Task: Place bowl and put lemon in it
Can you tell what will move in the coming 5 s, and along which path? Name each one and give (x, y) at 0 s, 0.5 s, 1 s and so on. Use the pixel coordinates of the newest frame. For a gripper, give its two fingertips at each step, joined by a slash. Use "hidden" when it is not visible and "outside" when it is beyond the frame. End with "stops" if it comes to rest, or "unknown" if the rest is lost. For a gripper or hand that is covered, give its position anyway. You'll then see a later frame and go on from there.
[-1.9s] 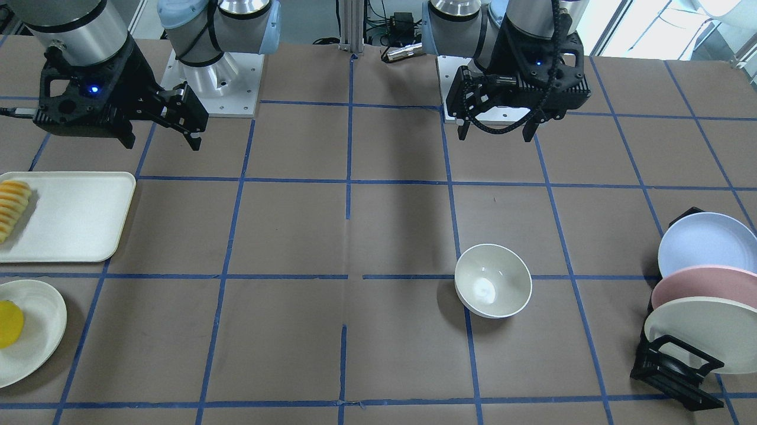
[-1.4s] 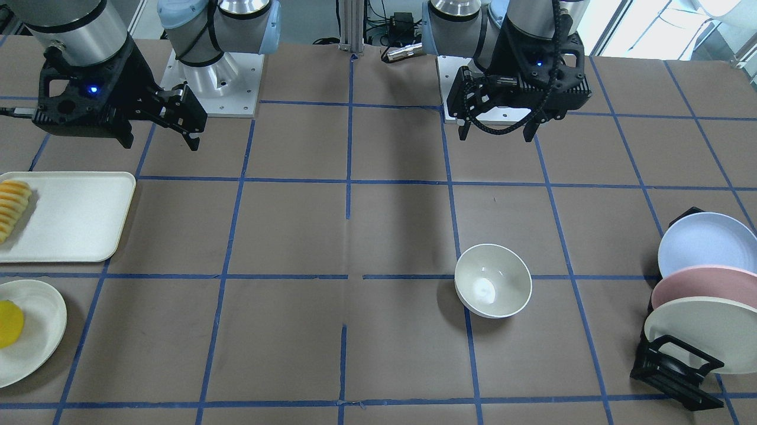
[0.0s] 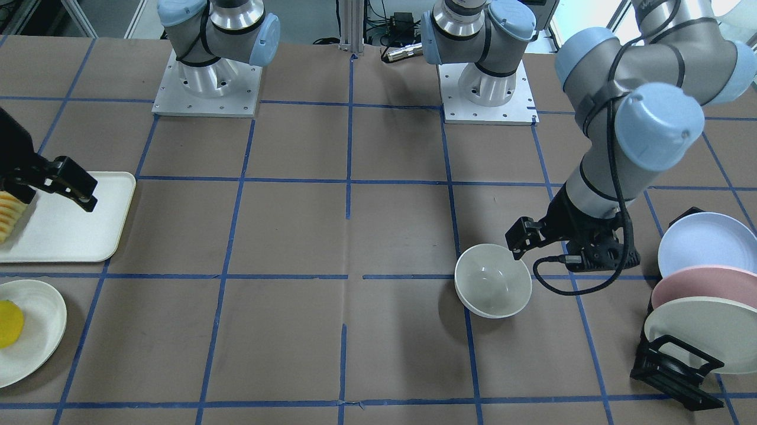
white bowl: (493, 281) (493, 281) (493, 281) (493, 281) (493, 283) (492, 284) (454, 279) (403, 273) (344, 264) stops
yellow lemon: (5, 323) (5, 323) (5, 323) (5, 323) (5, 323) (5, 323) (3, 315) (1, 304) (0, 292) (45, 280) (90, 269)
robot's left gripper: (566, 249)/(516, 252) (559, 284)/(514, 285) (551, 285)/(511, 286) (534, 285)/(520, 286) (527, 286)/(527, 286) (526, 285)/(526, 285) (522, 285)/(522, 285) (471, 273)/(471, 273) (386, 264)/(386, 264) (379, 263)/(379, 263) (384, 260)/(384, 260)
robot's right gripper: (95, 205)/(37, 197) (42, 242)/outside (15, 274)/outside (2, 293)/outside (6, 314)/outside (20, 317)/outside (23, 319)/outside (12, 310)/outside (9, 286)/outside (64, 266)/(24, 263) (134, 254)/(94, 250)

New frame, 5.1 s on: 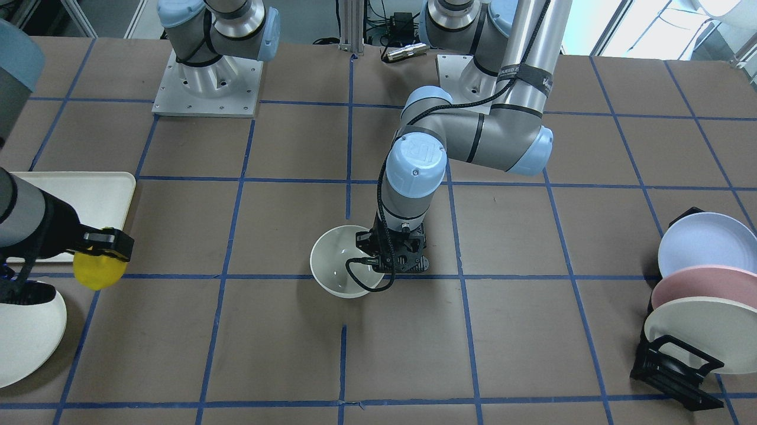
yellow lemon: (99, 267) (189, 269) (277, 271) (331, 270) (347, 267) stops
robot's left gripper: (388, 259)/(382, 259) (441, 253)/(398, 253) (502, 201)/(450, 196) (525, 150)/(468, 145) (531, 145)/(474, 142) (531, 144)/(475, 143) stops
robot's right gripper: (146, 253)/(105, 249) (211, 254)/(171, 250) (299, 261)/(262, 255) (360, 265)/(326, 261) (366, 259)/(334, 256) (366, 259)/(335, 257) (364, 257)/(333, 256) (364, 256)/(333, 256) (367, 259)/(330, 258) (364, 254)/(318, 252) (280, 237)/(228, 226)

